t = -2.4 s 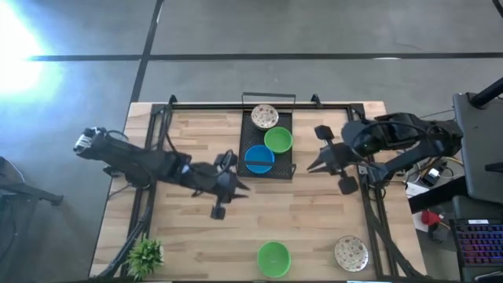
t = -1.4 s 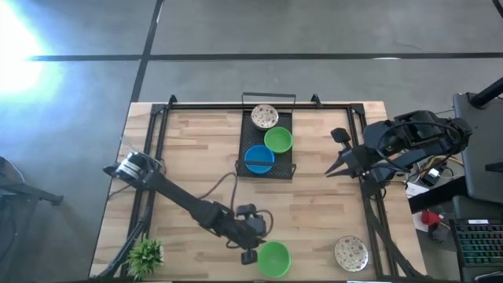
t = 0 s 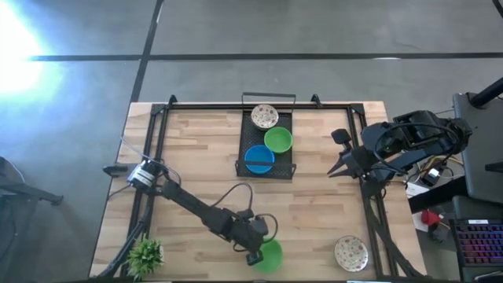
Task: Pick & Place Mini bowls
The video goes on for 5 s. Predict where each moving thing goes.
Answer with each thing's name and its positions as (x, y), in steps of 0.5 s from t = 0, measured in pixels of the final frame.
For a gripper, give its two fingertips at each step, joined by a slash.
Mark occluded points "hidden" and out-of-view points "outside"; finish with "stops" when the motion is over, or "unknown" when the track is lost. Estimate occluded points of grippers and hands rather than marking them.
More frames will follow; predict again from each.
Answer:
green plastic bowl: (266, 256) (268, 223) (269, 190) (271, 164) (274, 149) (277, 134) (277, 136) stops
robot's left gripper: (263, 242)/(263, 243) (266, 241)/(266, 241) (261, 201)/(261, 201) (258, 146)/(258, 146) (256, 123)/(256, 123) (264, 129)/(264, 129) (264, 132)/(264, 132) (265, 132)/(265, 132) (264, 132)/(266, 133) (264, 128)/(266, 129) (267, 123)/(268, 125)
robot's right gripper: (329, 177)/(328, 175) (329, 177)/(328, 175) (329, 176)/(328, 175) (328, 176)/(328, 175) (328, 176)/(327, 175) (328, 176)/(327, 174) (328, 175)/(327, 173) (328, 175)/(327, 173) (328, 175)/(327, 173) (330, 174)/(329, 172) (343, 177)/(342, 175)

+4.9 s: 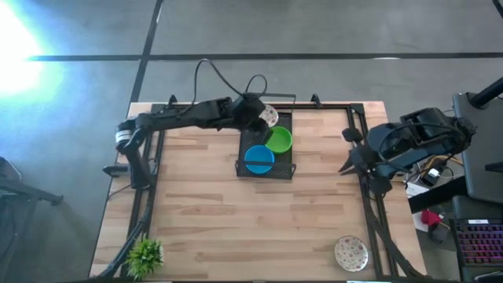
white speckled bowl: (351, 253) (351, 253) (351, 253) (351, 253) (351, 253) (351, 253) (351, 252) (351, 250) (351, 249) (351, 247) (351, 240)
robot's left gripper: (266, 122)/(268, 123) (267, 135)/(268, 138) (267, 151)/(268, 154) stops
robot's right gripper: (339, 175)/(339, 173) (355, 195)/(354, 194) (369, 217)/(368, 216) (363, 227)/(361, 224) (354, 239)/(348, 233) (349, 240)/(344, 235) (346, 241)/(342, 236) (346, 240)/(342, 235) (344, 240)/(342, 236) (343, 239)/(342, 238) (343, 242)/(343, 242)

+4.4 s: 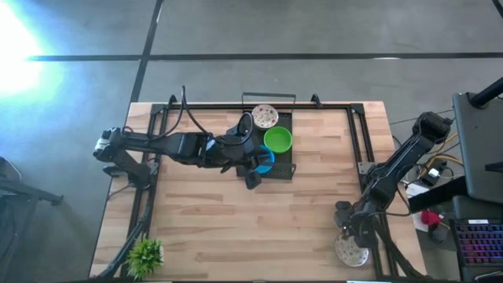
white speckled bowl: (351, 248) (351, 242) (351, 235) (331, 194) (311, 153) (286, 120) (269, 110) (267, 112) stops
robot's left gripper: (269, 152)/(270, 156) (269, 152)/(270, 156) (269, 152)/(270, 156) (269, 152)/(270, 156) (269, 151)/(270, 154) (264, 145)/(265, 148) stops
robot's right gripper: (343, 239)/(343, 238) (343, 241)/(343, 241) (345, 225)/(345, 225) (335, 194)/(335, 194) (316, 145)/(316, 145) (293, 117)/(293, 116) (274, 105)/(274, 105) (275, 105)/(275, 105) (275, 105)/(276, 105) (273, 107)/(273, 107) (272, 108)/(274, 107)

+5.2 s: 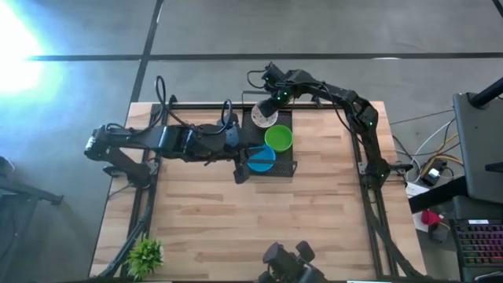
robot's left gripper: (262, 144)/(263, 147) (262, 144)/(263, 147) (253, 132)/(254, 134) (236, 124)/(236, 124) (214, 124)/(214, 124) (192, 127)/(192, 127) (175, 129)/(175, 129) (160, 130)/(160, 130) (163, 132)/(163, 132) (176, 139)/(176, 139) (193, 150)/(193, 150)
robot's right gripper: (271, 108)/(274, 106) (273, 105)/(276, 103) (279, 102)/(279, 102) (295, 132)/(295, 132) (334, 153)/(334, 153) (350, 152)/(350, 152) (377, 149)/(377, 149) (387, 150)/(387, 150) (386, 151)/(386, 151) (378, 154)/(378, 154) (356, 162)/(356, 162)

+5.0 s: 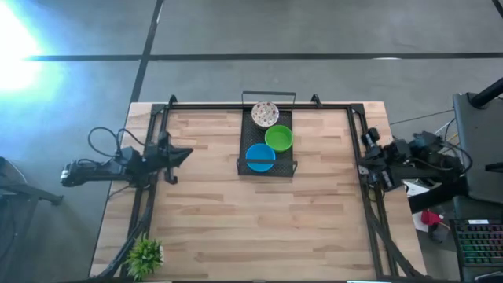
robot's right gripper: (356, 162)/(356, 162) (332, 170)/(332, 170) (324, 171)/(324, 171) (318, 176)/(318, 176) stops

